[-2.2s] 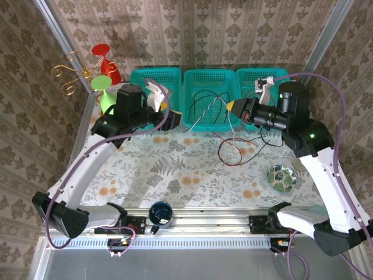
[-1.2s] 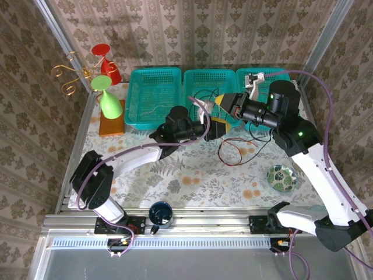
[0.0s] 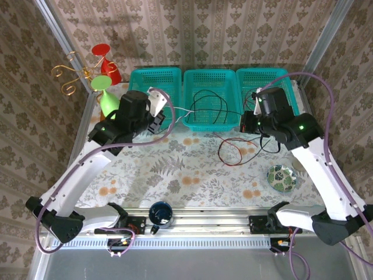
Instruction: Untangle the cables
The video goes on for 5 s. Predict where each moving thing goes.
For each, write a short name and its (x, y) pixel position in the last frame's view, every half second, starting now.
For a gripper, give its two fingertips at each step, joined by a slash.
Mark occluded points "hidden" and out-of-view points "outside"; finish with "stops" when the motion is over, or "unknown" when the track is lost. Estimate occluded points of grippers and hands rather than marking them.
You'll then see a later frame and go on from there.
white cable: (178, 114) (163, 118) (137, 118) (136, 109) (142, 112) (149, 116) (153, 110) (157, 104) (161, 93) (158, 79) (158, 76)
black cable: (201, 115) (219, 113) (256, 111) (276, 109) (238, 104) (201, 99) (200, 100) stops
robot's left gripper: (158, 109)/(159, 109) (133, 106)/(133, 106) (95, 103)/(95, 103) (114, 104)/(114, 104) (125, 109)/(125, 109) (130, 115)/(131, 115) (135, 117)/(136, 117) (135, 109)/(135, 109) (134, 77)/(135, 77) (134, 55)/(134, 55) (118, 38)/(119, 39)
robot's right gripper: (243, 120)/(244, 120) (272, 117)/(272, 117) (297, 120)/(297, 120) (290, 96)/(290, 96) (253, 47)/(253, 48) (215, 90)/(216, 90) (214, 120)/(215, 120) (210, 104)/(224, 104) (221, 89)/(238, 91) (222, 98)/(239, 100) (225, 97)/(242, 100)

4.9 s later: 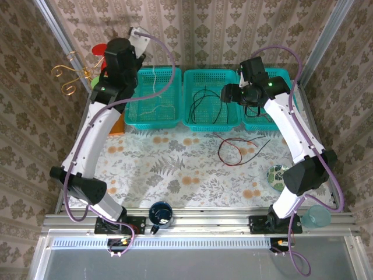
white cable: (153, 71) (178, 95) (185, 92) (169, 80) (158, 81) (161, 94) (162, 100) (159, 100) stops
robot's left gripper: (124, 43)/(125, 43) (143, 80)/(143, 80) (147, 99)/(147, 99) (134, 56)/(134, 56) (127, 56)/(127, 56) (147, 96)/(147, 96) (152, 107)/(153, 107) (151, 106)/(162, 110) (139, 78)/(156, 84) (155, 123)/(171, 128) (167, 131)/(182, 135)
robot's right gripper: (225, 96)/(243, 99) (225, 100)/(242, 103) (227, 101)/(245, 104) (228, 102)/(245, 105) (228, 102)/(245, 106) (228, 104)/(245, 107) (230, 105)/(247, 108) (231, 105)/(249, 108) (237, 135)/(253, 140) (240, 153)/(251, 158) (244, 156)/(253, 161)

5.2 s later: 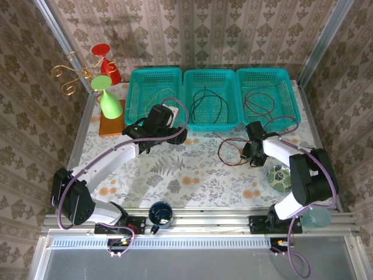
black cable: (241, 151) (241, 151) (238, 150) (244, 134) (242, 123) (228, 123) (221, 124) (216, 124) (215, 122) (215, 121) (207, 120)
red cable: (233, 149) (233, 149) (231, 152) (240, 145) (239, 141) (224, 139) (219, 140) (213, 139) (212, 137) (212, 136) (219, 124)
robot's left gripper: (168, 129)/(183, 133) (169, 126)/(183, 130) (170, 125)/(184, 129) (186, 114)/(199, 118) (207, 119)/(216, 125) (222, 125)/(228, 130) (226, 127)/(226, 128) (220, 124)/(220, 124) (219, 119)/(219, 119) (218, 121)/(218, 121) (204, 109)/(204, 109)
robot's right gripper: (245, 157)/(253, 161) (248, 159)/(253, 161) (249, 153)/(249, 153) (256, 129)/(256, 129) (246, 114)/(246, 114) (234, 113)/(234, 113) (228, 116)/(228, 116) (240, 109)/(250, 115) (226, 136)/(238, 133) (211, 133)/(219, 128) (229, 120)/(230, 120)

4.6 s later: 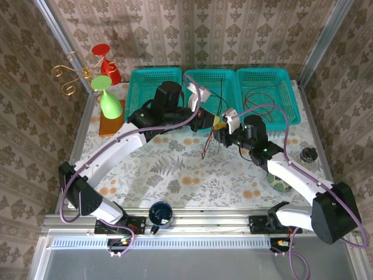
black cable: (214, 121) (205, 120) (163, 103) (129, 98) (151, 92) (178, 64) (199, 51) (209, 71) (203, 105) stops
red cable: (212, 136) (220, 121) (241, 114) (280, 115) (271, 119) (273, 118) (273, 122) (270, 119) (270, 120) (274, 100) (277, 79)
robot's left gripper: (218, 120)/(218, 120) (197, 106)/(197, 106) (157, 102)/(157, 102) (127, 105)/(128, 105) (155, 101)/(155, 102) (183, 58)/(183, 58) (198, 18)/(198, 18) (213, 74)/(214, 74) (207, 112)/(207, 112) (200, 97)/(211, 101) (191, 77)/(205, 82)
robot's right gripper: (212, 129)/(216, 126) (237, 116)/(238, 116) (276, 114)/(276, 114) (302, 120)/(303, 120) (300, 118)/(301, 118) (298, 116)/(298, 116) (296, 115)/(297, 116) (293, 111)/(294, 111) (292, 110)/(293, 110) (301, 94)/(301, 94) (306, 70)/(307, 71)

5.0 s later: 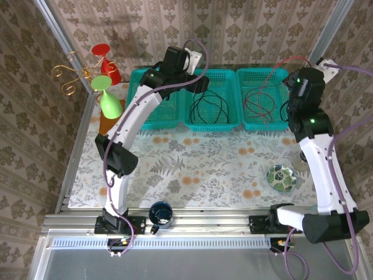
red cable: (277, 79) (270, 83) (260, 100) (260, 103) stops
robot's left gripper: (191, 77)/(205, 83) (185, 81)/(200, 87) (176, 87)/(191, 93) (163, 91)/(179, 96) (145, 100)/(164, 105) (131, 100)/(149, 107) (125, 106)/(143, 115) (126, 108)/(143, 115) (127, 109)/(142, 116) stops
robot's right gripper: (306, 70)/(307, 71) (294, 69)/(295, 70) (268, 97)/(268, 97) (269, 110)/(274, 113) (268, 91)/(287, 100) (265, 89)/(285, 98) (267, 80)/(288, 91) stops

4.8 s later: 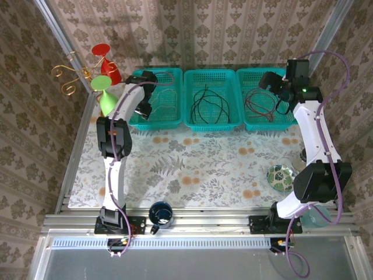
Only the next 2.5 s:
robot's left gripper: (129, 110)/(142, 117) (132, 111)/(146, 118) (136, 114)/(149, 120) (133, 95)/(153, 103) (135, 115)/(156, 120) (116, 124)/(137, 125)
robot's right gripper: (266, 81)/(286, 91) (265, 82)/(285, 92) (265, 82)/(285, 92) (262, 90)/(282, 100) (251, 121)/(272, 123) (253, 129)/(274, 131)

